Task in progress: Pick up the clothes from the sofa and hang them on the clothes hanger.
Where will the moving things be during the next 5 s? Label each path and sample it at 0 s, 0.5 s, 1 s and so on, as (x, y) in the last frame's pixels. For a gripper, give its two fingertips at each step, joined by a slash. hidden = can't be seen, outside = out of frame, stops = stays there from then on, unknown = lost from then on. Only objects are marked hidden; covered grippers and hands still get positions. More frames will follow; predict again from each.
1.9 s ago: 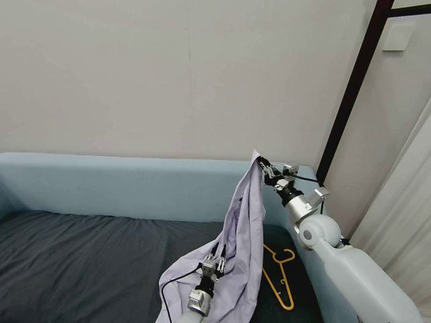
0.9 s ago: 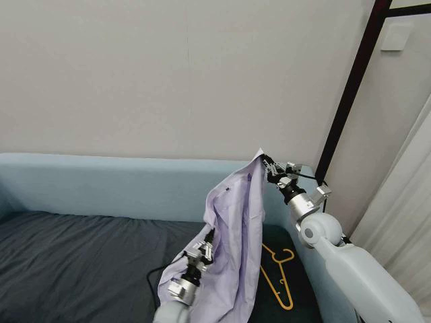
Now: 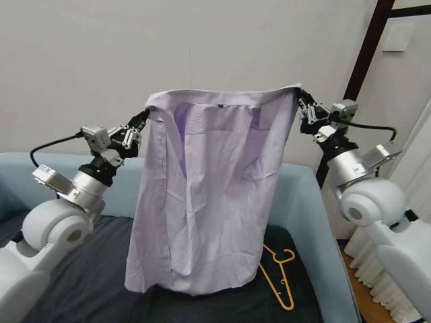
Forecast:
lavender shirt: (207, 188) (228, 185) (226, 229) (209, 236) (207, 253) (204, 267) (201, 272) stops
orange clothes hanger: (271, 268) (271, 268) (271, 268) (271, 268) (271, 268) (271, 268) (271, 268) (271, 268) (271, 268) (272, 259) (273, 222)
robot's left gripper: (144, 109)/(144, 109) (134, 105)/(134, 105) (143, 168)/(143, 169) (134, 170)/(134, 170) (151, 198)/(151, 198) (155, 205)/(155, 205) (153, 207)/(153, 207) (150, 208)/(150, 208) (151, 206)/(151, 206) (152, 203)/(152, 203) (153, 201)/(153, 201)
robot's right gripper: (300, 88)/(300, 88) (310, 85)/(309, 85) (288, 136)/(288, 136) (268, 143)/(267, 143) (253, 185)/(253, 185) (261, 222)/(254, 223) (290, 261)/(271, 264) (292, 267)/(275, 269) (286, 273)/(281, 273) (285, 270)/(284, 270) (297, 221)/(296, 221)

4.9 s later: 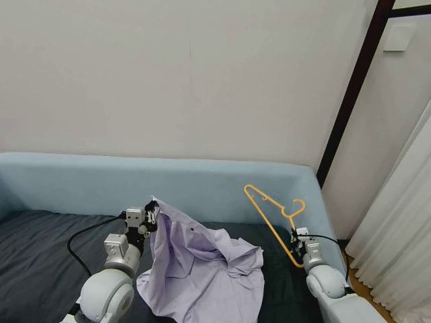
lavender shirt: (201, 271) (199, 271) (199, 271) (200, 270) (200, 270) (199, 266) (198, 263) (197, 260) (197, 257) (197, 254) (199, 253)
orange clothes hanger: (279, 221) (249, 225) (228, 231) (223, 232) (223, 233) (220, 223) (218, 214) (215, 204) (216, 199) (217, 195) (223, 195)
robot's left gripper: (153, 202)/(153, 202) (151, 198)/(151, 198) (151, 199)/(151, 199) (154, 201)/(154, 201) (156, 201)/(156, 201) (161, 204)/(162, 204) (183, 218)/(183, 218) (197, 230)/(197, 230) (204, 225)/(204, 225) (205, 223)/(208, 224) (169, 223)/(186, 229)
robot's right gripper: (295, 229)/(294, 229) (277, 227)/(276, 228) (252, 231)/(252, 232) (243, 237)/(242, 238) (246, 233)/(245, 234) (253, 233)/(252, 234) (237, 226)/(236, 227) (237, 202)/(237, 203) (237, 199)/(236, 199) (239, 194)/(238, 195) (250, 195)/(249, 195)

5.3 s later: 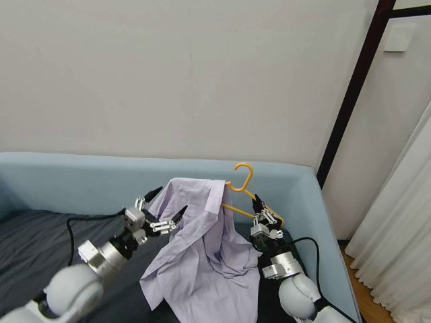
orange clothes hanger: (232, 200) (211, 205) (212, 208) (213, 206) (214, 205) (216, 197) (218, 190) (220, 184) stops
robot's left gripper: (161, 193)/(185, 209) (162, 171)/(172, 194) (181, 179)/(181, 202) (182, 196)/(179, 210) (188, 201)/(188, 203) (189, 201)/(188, 202) (189, 196)/(189, 197) (192, 193)/(192, 193) stops
robot's right gripper: (256, 197)/(255, 198) (236, 201)/(235, 201) (236, 204)/(235, 205) (235, 201)/(234, 202) (238, 200)/(237, 201) (244, 196)/(237, 200) (233, 219)/(216, 234) (245, 229)/(226, 239) (232, 237)/(219, 247) (231, 233)/(224, 239) (241, 226)/(241, 226)

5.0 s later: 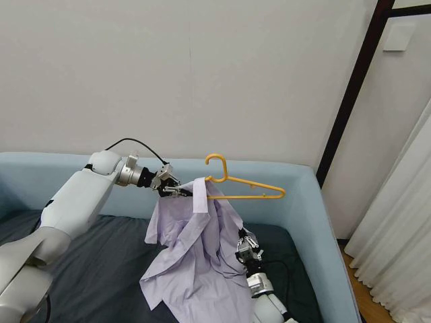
lavender shirt: (199, 254) (204, 247) (210, 242) (214, 237) (215, 235) (216, 233) (228, 232) (236, 230) (237, 231) (240, 226) (241, 212)
orange clothes hanger: (222, 185) (220, 182) (224, 176) (226, 170) (221, 174) (214, 172) (232, 170) (242, 169) (242, 169) (243, 163) (241, 151)
robot's left gripper: (194, 194)/(194, 194) (193, 191)/(193, 191) (199, 187)/(199, 188) (197, 179)/(197, 180) (195, 178)/(195, 178) (188, 178)/(187, 179) (215, 182)/(215, 182) (215, 177)/(215, 177) (215, 173)/(215, 174) (215, 169)/(215, 169) (210, 157)/(210, 158)
robot's right gripper: (241, 226)/(241, 226) (269, 200)/(268, 200) (277, 180)/(277, 180) (286, 173)/(286, 173) (290, 159)/(290, 159) (274, 155)/(274, 155) (258, 184)/(258, 184) (247, 206)/(247, 206) (233, 217)/(233, 217) (238, 218)/(238, 219) (245, 218)/(235, 232)

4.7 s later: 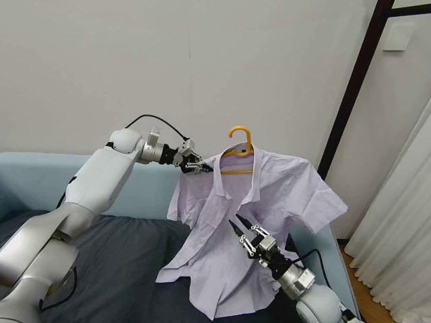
lavender shirt: (242, 222) (240, 204) (237, 187) (240, 187) (249, 215) (255, 231) (255, 229) (252, 229) (254, 230) (255, 224) (257, 213)
orange clothes hanger: (244, 159) (239, 145) (234, 130) (234, 134) (244, 166) (251, 188) (253, 186) (251, 187) (253, 188) (254, 178) (256, 162)
robot's left gripper: (215, 169)/(215, 169) (202, 137)/(202, 137) (197, 105)/(197, 106) (200, 145)/(200, 145) (213, 171)/(213, 171) (218, 185)/(218, 185) (221, 184)/(220, 184) (219, 184)/(219, 185) (222, 181)/(221, 184) (206, 149)/(204, 165) (182, 126)/(184, 153)
robot's right gripper: (238, 216)/(233, 220) (256, 201)/(246, 221) (292, 159)/(273, 179) (307, 152)/(287, 170) (304, 172)/(290, 194) (301, 194)/(291, 215) (299, 207)/(296, 215) (291, 206)/(291, 206) (293, 210)/(293, 210) (295, 199)/(295, 199) (298, 184)/(298, 184)

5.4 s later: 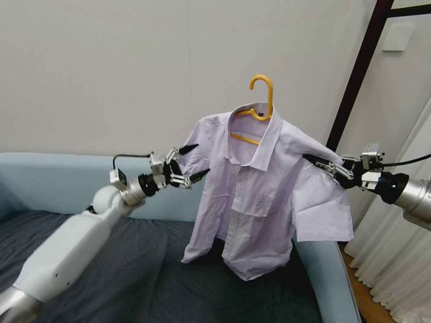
lavender shirt: (263, 188) (271, 187) (268, 187) (269, 192) (272, 193) (273, 188) (281, 176) (290, 165) (341, 135) (370, 133) (382, 140)
orange clothes hanger: (264, 130) (268, 121) (264, 125) (266, 131) (271, 133) (274, 128) (286, 113) (297, 98) (378, 60) (419, 51) (430, 54)
robot's left gripper: (201, 153)/(211, 176) (210, 163)/(230, 175) (231, 152)/(253, 155) (237, 148)/(247, 149) (239, 142)/(239, 142) (248, 153)/(249, 153) (219, 159)/(229, 160) (173, 187)/(196, 186) (156, 207)/(180, 204) (153, 212)/(176, 208) (158, 212)/(181, 209)
robot's right gripper: (309, 153)/(308, 154) (309, 143)/(308, 143) (305, 148)/(304, 148) (305, 153)/(305, 153) (308, 155)/(308, 155) (308, 151)/(308, 151) (313, 141)/(313, 142) (333, 120)/(333, 120) (426, 78)/(425, 78) outside outside

